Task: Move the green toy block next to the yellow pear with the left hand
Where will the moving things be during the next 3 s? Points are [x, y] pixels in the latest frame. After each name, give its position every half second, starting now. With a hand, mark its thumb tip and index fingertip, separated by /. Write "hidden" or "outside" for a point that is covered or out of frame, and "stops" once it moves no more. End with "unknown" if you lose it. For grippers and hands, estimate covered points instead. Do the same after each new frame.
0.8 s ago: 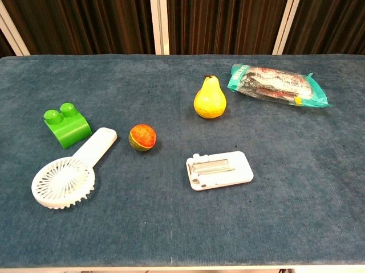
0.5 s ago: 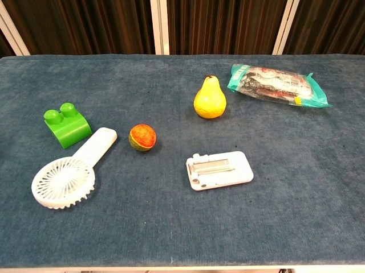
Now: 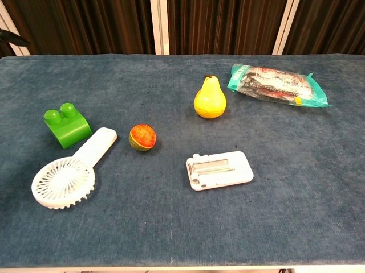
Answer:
green toy block: [68, 125] [68, 125] [69, 124] [97, 102] [136, 89] [146, 97] [143, 101]
left robot hand: [0, 97]/[30, 44] [45, 137]/[87, 87] [58, 141]/[92, 111] [89, 118]/[115, 94] [129, 104]/[153, 80] [138, 112]/[170, 79] [98, 94]/[123, 43]

